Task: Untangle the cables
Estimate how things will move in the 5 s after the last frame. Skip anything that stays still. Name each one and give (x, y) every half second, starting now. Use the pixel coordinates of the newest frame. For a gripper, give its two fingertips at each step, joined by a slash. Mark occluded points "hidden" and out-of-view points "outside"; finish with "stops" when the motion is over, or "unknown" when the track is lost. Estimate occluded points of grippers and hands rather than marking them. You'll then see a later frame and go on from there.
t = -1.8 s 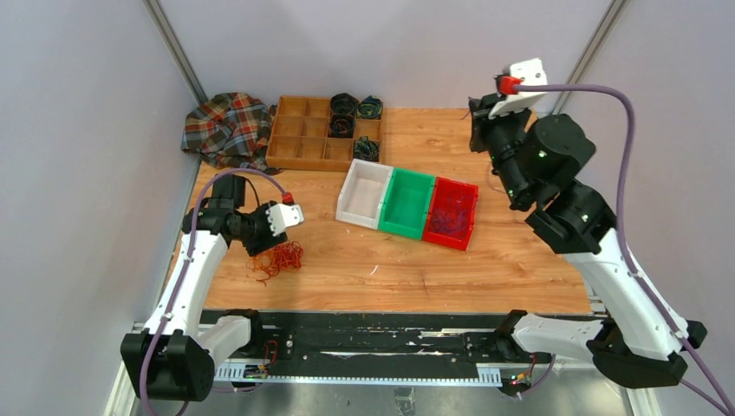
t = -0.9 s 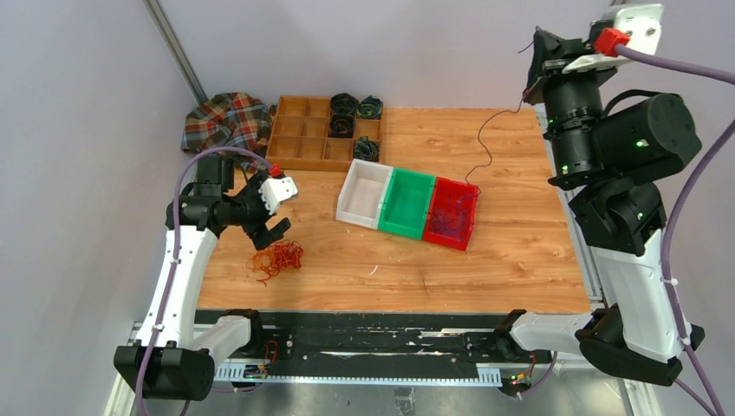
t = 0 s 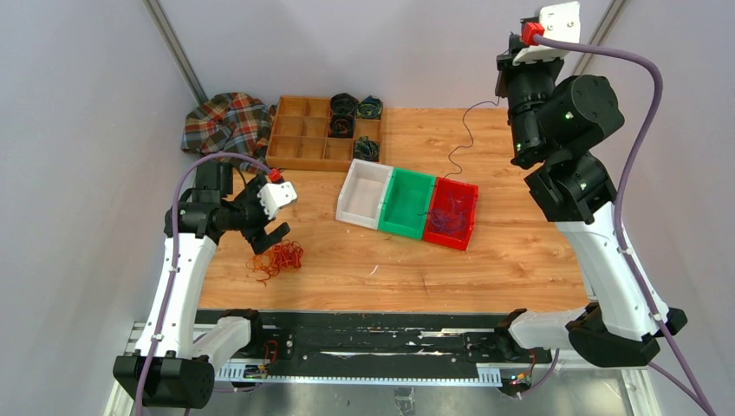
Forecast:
purple cable: (465, 141) (471, 141) (460, 155) (457, 178) (455, 201) (452, 211) stops
robot's right gripper: (512, 35)/(514, 35) (532, 18)/(533, 18) (506, 52)/(507, 52) (491, 121)/(492, 121) (485, 164)/(486, 164) (467, 185)/(468, 185) (452, 194)/(460, 193) (443, 171)/(464, 169) (421, 180)/(437, 174) (426, 180)/(431, 177) (437, 179)/(438, 179)

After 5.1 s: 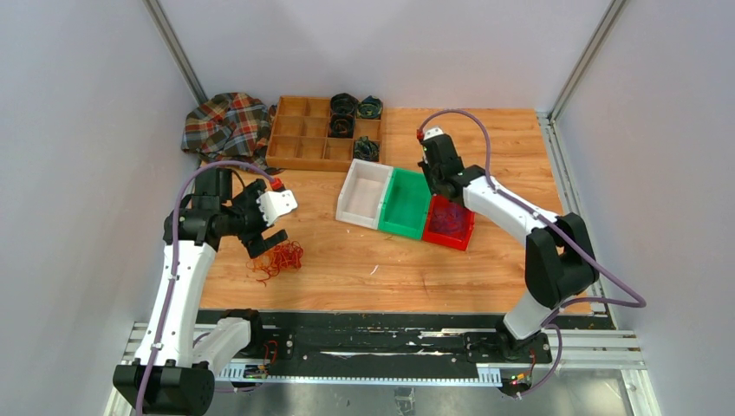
red cable bundle: (283, 259) (283, 259) (283, 259) (283, 259) (292, 254) (303, 251) (299, 257) (302, 257) (308, 256) (315, 257) (318, 259)
orange cable: (264, 262) (264, 262) (264, 262) (264, 262) (273, 260) (284, 259) (284, 263) (286, 263) (288, 259) (281, 224) (279, 200)
orange cable: (273, 261) (273, 261) (273, 261) (273, 261) (284, 257) (296, 254) (294, 259) (298, 259) (303, 258) (313, 257) (316, 259)
orange cable: (276, 262) (276, 262) (276, 262) (276, 262) (286, 258) (298, 254) (295, 259) (299, 259) (306, 258) (314, 258) (317, 261)
robot's left gripper: (262, 209)/(277, 242) (262, 209)/(276, 242) (262, 214)/(275, 246) (266, 233)/(273, 252) (275, 244)/(277, 250) (300, 243)/(300, 243) (294, 240)/(297, 248) (276, 241)/(284, 260) (291, 246)/(293, 250) (279, 215)/(279, 215) (264, 165)/(264, 165)
robot's right gripper: (439, 182)/(440, 182) (446, 198)/(446, 197) (438, 181)/(463, 177) (410, 196)/(433, 190) (375, 223)/(395, 213) (337, 244)/(356, 231) (304, 253)/(320, 239) (317, 256)/(318, 255) (325, 259)/(326, 259) (332, 261)/(333, 261) (337, 263)/(338, 262)

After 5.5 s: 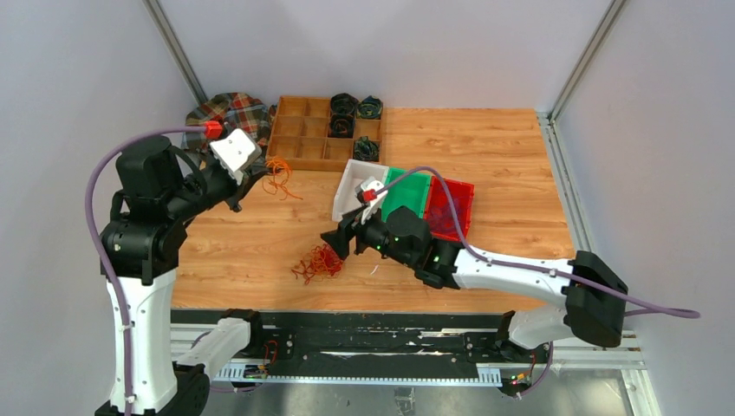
orange cable: (278, 179) (286, 192) (290, 193) (327, 196) (338, 192) (359, 194) (379, 195) (399, 202) stops
robot's left gripper: (269, 167)/(269, 167) (276, 182)/(276, 182) (277, 187)/(277, 187) (269, 197)/(269, 197) (272, 198)/(273, 199) (274, 207)/(293, 234) (272, 220)/(290, 251) (254, 208)/(278, 237) (248, 208)/(276, 232) (281, 229)/(300, 254) (303, 246)/(311, 262)
robot's right gripper: (322, 235)/(341, 217) (298, 216)/(314, 188) (308, 198)/(309, 198) (380, 186)/(380, 186) (405, 180)/(405, 179) (409, 157)/(410, 157) (413, 156)/(413, 156) (409, 170)/(410, 169) (398, 189)/(413, 182) (382, 205)/(398, 197) (376, 220)/(384, 216)

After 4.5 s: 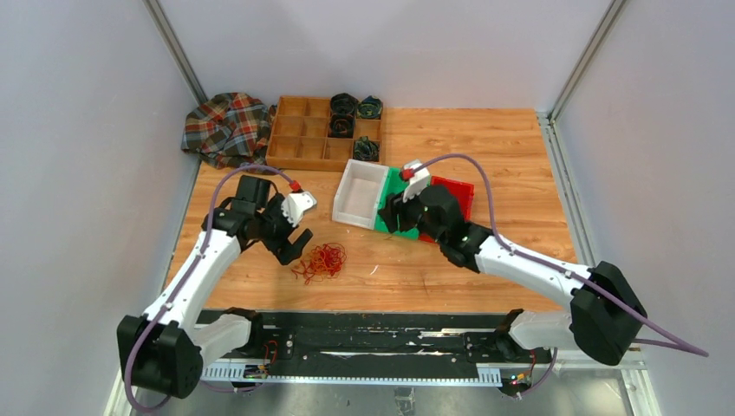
orange cable: (318, 262) (318, 262) (318, 262) (311, 253) (303, 238) (306, 225) (291, 194) (259, 147) (180, 65) (221, 97) (283, 154)
orange cable: (320, 263) (320, 263) (320, 263) (316, 261) (315, 272) (327, 301) stops
robot's left gripper: (283, 230)/(301, 254) (303, 247)/(310, 262) (308, 248)/(311, 254) (308, 233)/(308, 233) (302, 222)/(302, 222) (300, 209)/(300, 209) (287, 170)/(287, 170) (231, 102)/(231, 102) (144, 34)/(145, 34) (178, 50)/(178, 50) (270, 126)/(270, 126)
robot's right gripper: (380, 209)/(395, 201) (376, 220)/(384, 216) (376, 226)/(380, 224) (361, 236)/(370, 229) (314, 243)/(326, 229) (297, 242)/(308, 229) (293, 244)/(304, 232) (307, 258)/(317, 249) (318, 257)/(320, 256) (309, 251)/(328, 233) (303, 208)/(323, 182)

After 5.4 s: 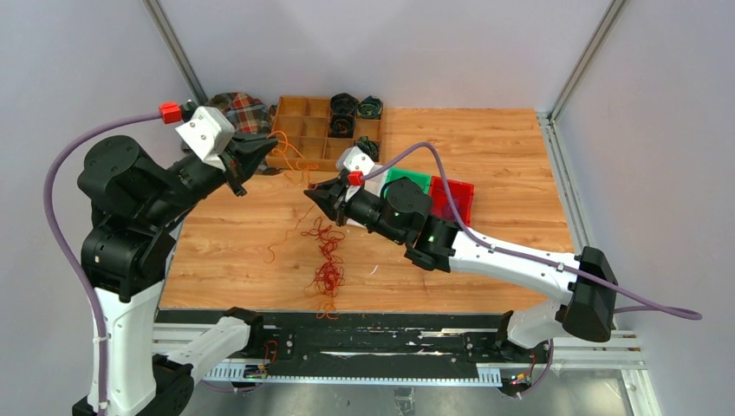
orange cable: (292, 179) (343, 184) (392, 184) (397, 191) (401, 190) (404, 192) (406, 192) (410, 195) (404, 200) (402, 205) (402, 206)
robot's left gripper: (279, 137)/(279, 137) (306, 170)/(307, 170) (314, 191)/(331, 221) (299, 204)/(317, 236) (296, 204)/(314, 236) (293, 202)/(312, 235) (292, 201)/(310, 235) stops
robot's right gripper: (305, 190)/(308, 186) (341, 166)/(342, 166) (404, 140)/(405, 140) (409, 149)/(410, 148) (417, 143)/(418, 143) (424, 159)/(425, 158) (431, 161)/(432, 161) (443, 166)/(444, 166) (419, 167)/(420, 167) (405, 189)/(405, 189) (393, 198)/(405, 193)

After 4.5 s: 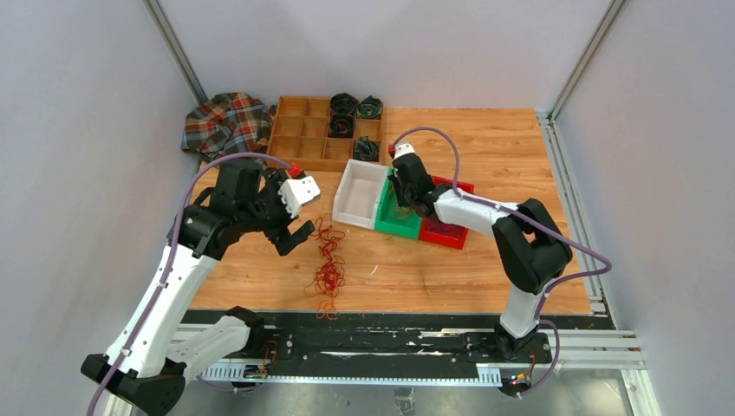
red cable bundle: (328, 260) (328, 260) (328, 260) (328, 260) (328, 263) (332, 266) (339, 267) (341, 268) (341, 269) (343, 262) (324, 254)
orange cable: (326, 306) (326, 306) (326, 306) (326, 306) (326, 306) (326, 306) (325, 306) (325, 305) (314, 297) (299, 272) (299, 247)
robot's left gripper: (290, 204)/(308, 237) (288, 204)/(305, 238) (287, 205)/(303, 240) (289, 207)/(304, 242) (292, 245)/(301, 277) (297, 256)/(306, 287) (309, 260)/(314, 291) (314, 264)/(318, 284) (309, 272)/(309, 274) (303, 243)/(303, 243) (297, 208)/(297, 208)
robot's right gripper: (404, 192)/(404, 191) (392, 199)/(405, 194) (396, 194)/(405, 191) (386, 208)/(394, 205) (349, 255)/(364, 243) (340, 253)/(348, 249) (364, 252)/(364, 252) (369, 255)/(369, 255) (372, 253)/(373, 253) (379, 243)/(380, 243) (353, 234)/(364, 226)

